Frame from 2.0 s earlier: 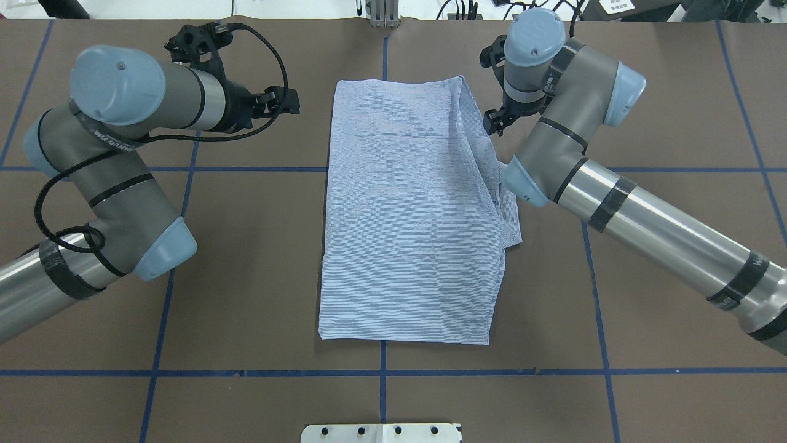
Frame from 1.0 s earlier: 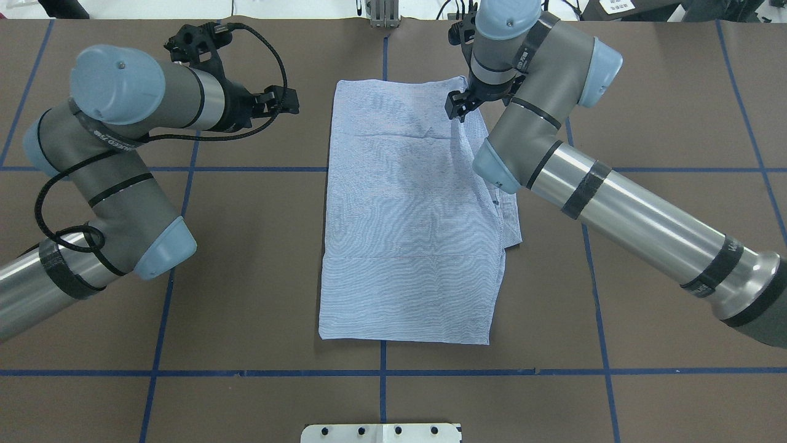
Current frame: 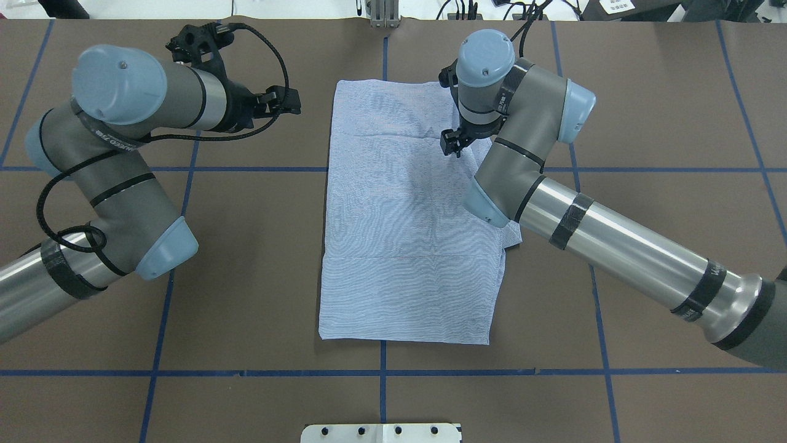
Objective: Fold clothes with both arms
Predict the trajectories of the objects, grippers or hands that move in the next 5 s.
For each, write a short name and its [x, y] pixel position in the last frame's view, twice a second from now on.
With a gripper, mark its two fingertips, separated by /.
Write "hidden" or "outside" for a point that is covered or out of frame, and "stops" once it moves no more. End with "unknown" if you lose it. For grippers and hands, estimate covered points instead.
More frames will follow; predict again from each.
robot's left gripper: [254, 121]/[297, 108] [254, 122]/[297, 109] [256, 126]/[299, 112] [285, 189]/[327, 170] [300, 296]/[342, 274] [307, 338]/[348, 317] [315, 339]/[351, 321] [329, 336]/[349, 326] [340, 323]/[341, 322] [339, 316]/[340, 316] [337, 311]/[338, 311]
robot's right gripper: [459, 153]/[498, 137] [486, 149]/[524, 132] [504, 144]/[544, 128] [509, 153]/[553, 144] [518, 177]/[566, 179] [527, 195]/[576, 200] [529, 202]/[578, 206] [530, 202]/[579, 207] [516, 212]/[566, 221] [477, 246]/[526, 263] [455, 285]/[502, 306]

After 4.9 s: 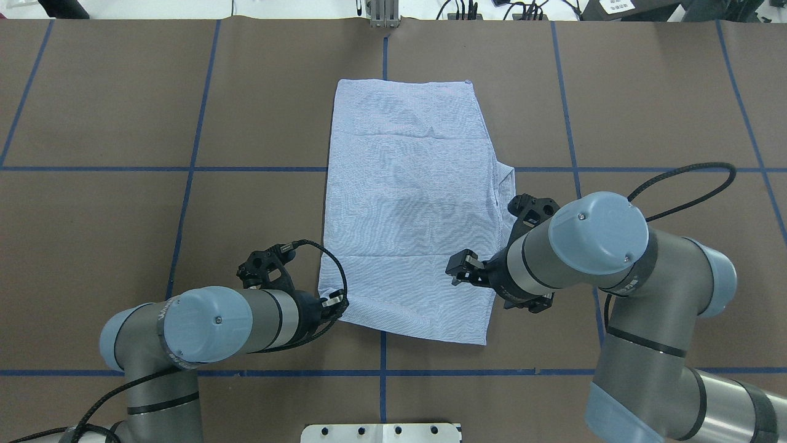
robot's right gripper: [457, 280]/[504, 301] [454, 308]/[500, 330] [453, 319]/[496, 346] [438, 312]/[477, 340] [443, 314]/[482, 341] [446, 313]/[486, 341] [449, 318]/[489, 346] [449, 321]/[486, 348] [453, 321]/[475, 338] [463, 326]/[466, 328] [464, 325]/[466, 327]

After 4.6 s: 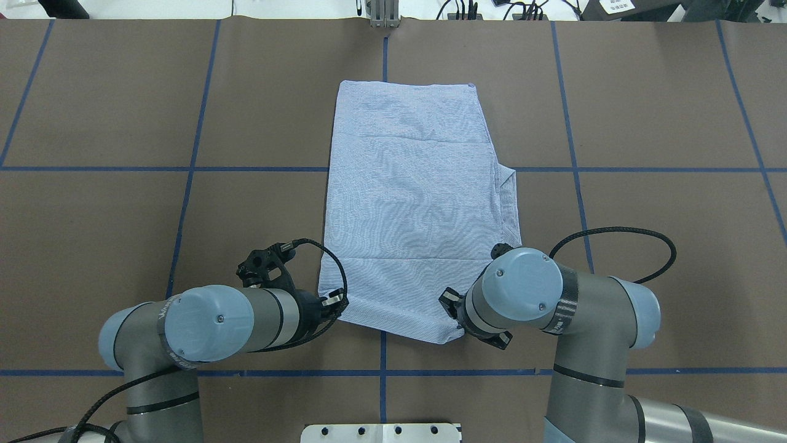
light blue striped shirt: [416, 215] [417, 224] [414, 251] [404, 297] [397, 316] [393, 318] [389, 320] [388, 319] [388, 317] [387, 315] [387, 310]
robot's left gripper: [337, 311]/[337, 310] [338, 316]/[338, 315] [322, 349]/[322, 348] [308, 399]/[309, 399] outside [280, 437]/[281, 437] [290, 385]/[291, 385] [297, 347]/[298, 347] [303, 293]/[304, 292] [302, 270]/[303, 270] [302, 258]/[303, 258]
robot's right gripper: [463, 325]/[465, 327] [466, 329]/[469, 331] [472, 367]/[475, 369] [466, 406]/[469, 408] [485, 395]/[489, 397] [486, 372]/[490, 374] [464, 332]/[467, 334] [465, 303]/[468, 306] [450, 281]/[453, 283] [444, 264]/[447, 266] [443, 255]/[446, 257]

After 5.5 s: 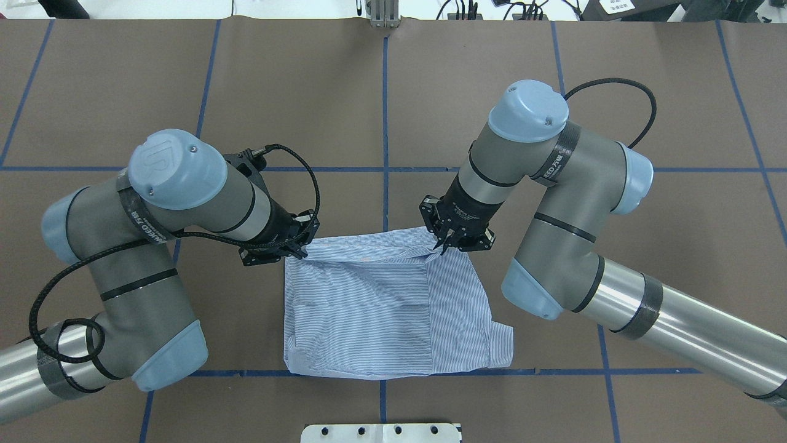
robot's left gripper: [302, 252]/[303, 252] [299, 251]/[300, 251] [297, 250]/[298, 249] [296, 249]/[299, 248] [266, 239]/[307, 216] [237, 216]/[284, 191] [228, 209]/[277, 184] [226, 210]/[274, 185] [221, 205]/[269, 180] [172, 168]/[223, 149] [40, 112]/[98, 113]
robot's right gripper: [437, 248]/[440, 250] [429, 237]/[432, 239] [428, 234]/[431, 236] [424, 229]/[429, 232] [403, 202]/[442, 227] [383, 229]/[427, 252] [389, 240]/[433, 253] [390, 204]/[433, 212] [400, 171]/[443, 177] [453, 124]/[498, 128] [549, 91]/[596, 89]

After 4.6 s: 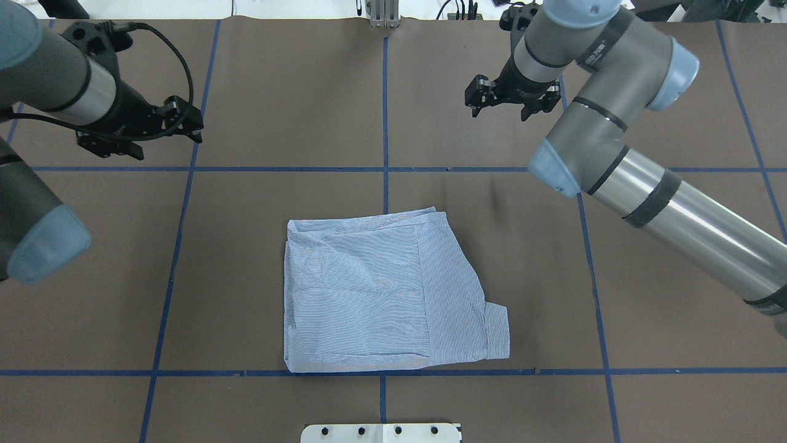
robot's left gripper: [142, 152]/[195, 138] outside/[49, 105] outside outside outside outside outside outside stops
robot's right gripper: [477, 113]/[521, 116] [584, 86]/[631, 80] [726, 96]/[771, 84] outside outside outside outside outside outside stops

